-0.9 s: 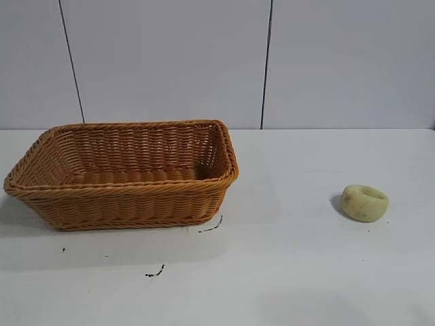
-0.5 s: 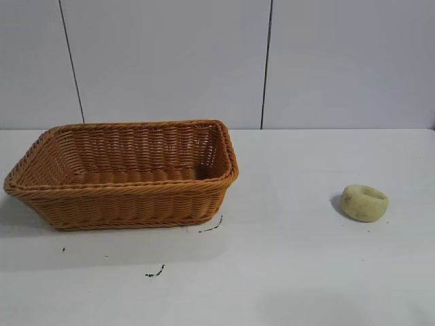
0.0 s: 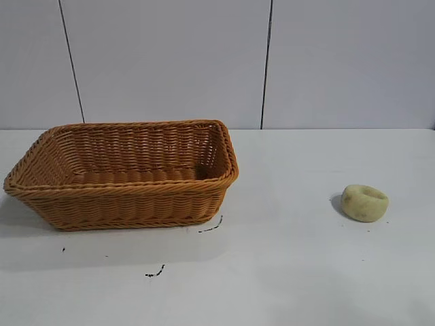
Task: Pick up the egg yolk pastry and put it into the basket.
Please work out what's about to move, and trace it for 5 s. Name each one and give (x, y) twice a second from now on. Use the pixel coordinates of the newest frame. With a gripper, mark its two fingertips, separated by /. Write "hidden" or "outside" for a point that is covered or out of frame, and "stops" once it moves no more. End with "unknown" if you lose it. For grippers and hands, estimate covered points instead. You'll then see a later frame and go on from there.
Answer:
pale yellow egg yolk pastry: (364, 203) (364, 203) (364, 203) (364, 203) (364, 203) (368, 186) (358, 136) (335, 66) (215, 92) (153, 151) (150, 175)
robot's right gripper: outside outside (390, 168)/outside (346, 173)/(387, 172) (335, 211)/(373, 210) (351, 213)/(363, 213) (352, 129)/(363, 129) (321, 78)/(332, 77) (199, 104)/(210, 103) (139, 157)/(149, 155) (126, 153)/(163, 145)

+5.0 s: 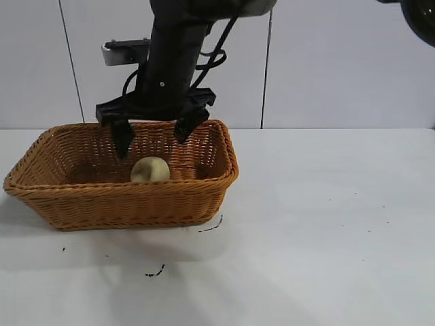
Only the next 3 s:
robot's right gripper: (126, 153)/(163, 145) (202, 95)/(236, 92) (319, 91)/(353, 92) (357, 77)/(398, 78) outside outside outside

